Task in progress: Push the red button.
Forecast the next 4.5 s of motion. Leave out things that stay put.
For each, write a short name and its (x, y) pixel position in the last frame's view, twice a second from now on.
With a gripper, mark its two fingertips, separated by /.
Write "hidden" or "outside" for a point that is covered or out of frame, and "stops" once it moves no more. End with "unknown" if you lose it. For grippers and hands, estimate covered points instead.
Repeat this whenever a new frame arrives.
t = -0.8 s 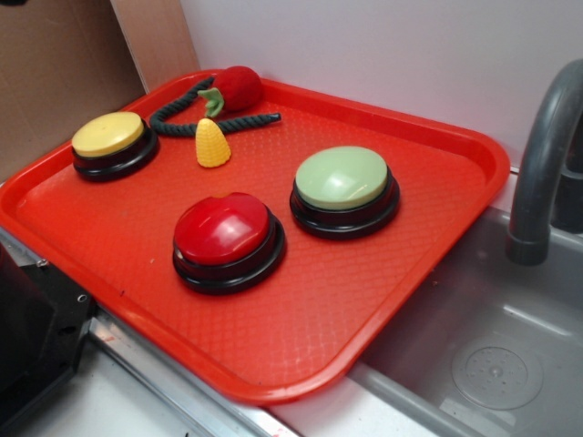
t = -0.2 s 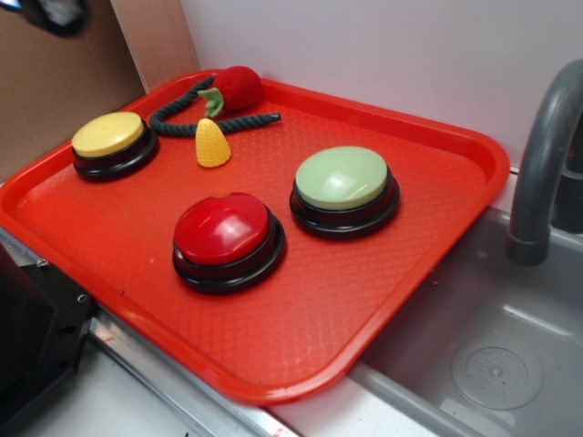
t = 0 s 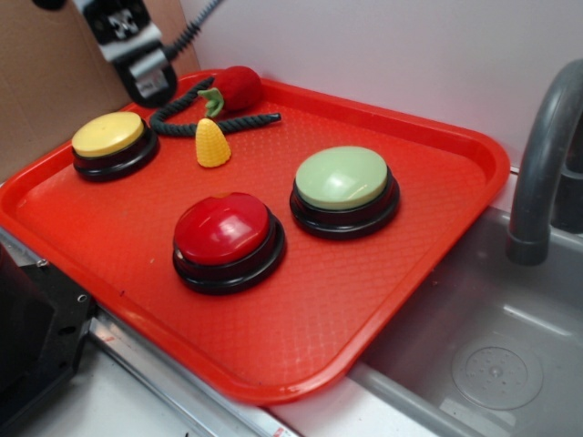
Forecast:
robot's right gripper: (144, 58)/(168, 93) (222, 172)/(225, 230) (227, 187)/(227, 243) (228, 187)/(228, 244) (250, 207)/(255, 259) (220, 188)/(222, 239) (223, 155)/(225, 203) (211, 137)/(215, 184) (204, 119)/(209, 166) (185, 99)/(192, 146)

